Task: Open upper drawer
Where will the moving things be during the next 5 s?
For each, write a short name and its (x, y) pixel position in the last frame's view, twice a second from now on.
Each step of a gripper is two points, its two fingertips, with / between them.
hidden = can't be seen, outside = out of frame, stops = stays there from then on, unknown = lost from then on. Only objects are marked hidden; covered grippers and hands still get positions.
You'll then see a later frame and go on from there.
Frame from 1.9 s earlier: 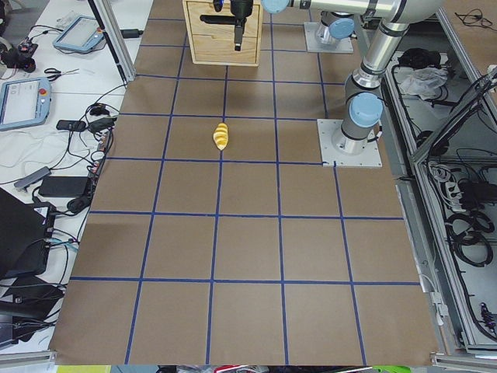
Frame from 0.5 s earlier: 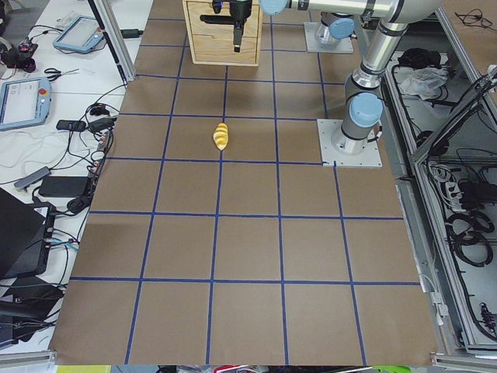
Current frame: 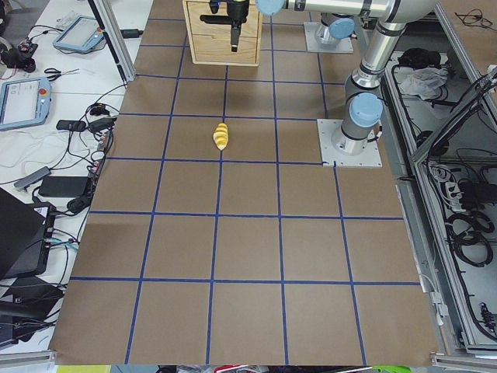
black robot gripper: (234, 51)/(235, 46) (225, 46)/(225, 42) (223, 42)/(223, 38) (222, 39)/(222, 35) (223, 40)/(223, 36) (224, 39)/(224, 35) (225, 39)/(225, 35) (226, 40)/(226, 36) (225, 41)/(225, 37) stops

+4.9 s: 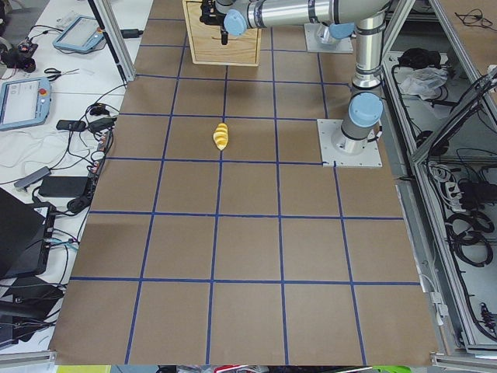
wooden upper drawer with black handle: (223, 19) (222, 20) (222, 21) (222, 23) (222, 25) (222, 28) (221, 30) stops
black robot gripper: (224, 44)/(224, 40) (223, 46)/(223, 41) (221, 47)/(221, 42) (220, 49)/(220, 45) (219, 52)/(219, 48) (218, 58)/(218, 53) (217, 62)/(217, 57) (217, 64)/(217, 60) (218, 65)/(218, 60) (219, 64)/(219, 59) (225, 63)/(225, 58)

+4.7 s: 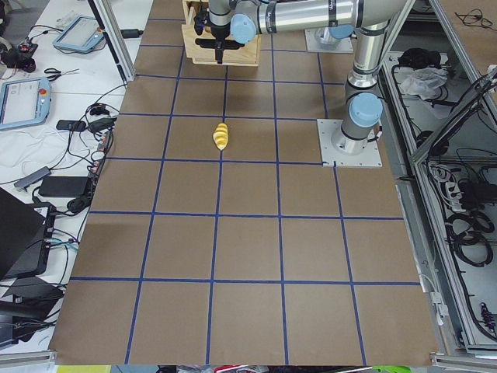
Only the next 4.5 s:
black robot gripper: (220, 64)/(220, 59) (229, 62)/(229, 58) (238, 61)/(238, 56) (239, 61)/(239, 56) (238, 60)/(238, 56) (237, 60)/(237, 55) stops

